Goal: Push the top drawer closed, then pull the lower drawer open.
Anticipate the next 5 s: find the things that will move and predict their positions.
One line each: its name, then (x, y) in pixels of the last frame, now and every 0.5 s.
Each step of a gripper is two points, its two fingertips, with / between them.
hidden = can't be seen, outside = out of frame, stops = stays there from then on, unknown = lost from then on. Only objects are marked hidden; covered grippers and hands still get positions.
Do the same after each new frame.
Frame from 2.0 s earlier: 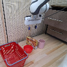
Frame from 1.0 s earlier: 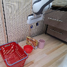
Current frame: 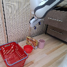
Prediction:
brown fabric drawer with metal handle: (57, 19) (57, 19) (57, 19) (57, 19) (57, 19) (57, 19) (57, 19) (57, 19) (57, 19) (57, 19) (59, 18)
gripper: (40, 25)/(36, 28) (40, 25)/(37, 29) (41, 25)/(38, 30) (43, 23)/(40, 29) (44, 21)/(42, 28) (47, 21)/(45, 27) (51, 19)/(49, 25) (56, 17)/(53, 23) (57, 17)/(55, 23) (57, 19)/(56, 21) (60, 18)/(59, 19)

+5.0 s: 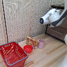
brown fabric drawer with metal handle: (59, 18) (61, 16) stops
gripper: (60, 18)/(59, 19) (63, 17)/(63, 18) (63, 16)/(61, 20) (60, 17)/(58, 23) (58, 21)/(56, 27) (56, 26)/(54, 31) (54, 29)/(53, 34) (55, 30)/(54, 34) (56, 30)/(54, 34) (56, 31)/(55, 32) (55, 31)/(55, 32)

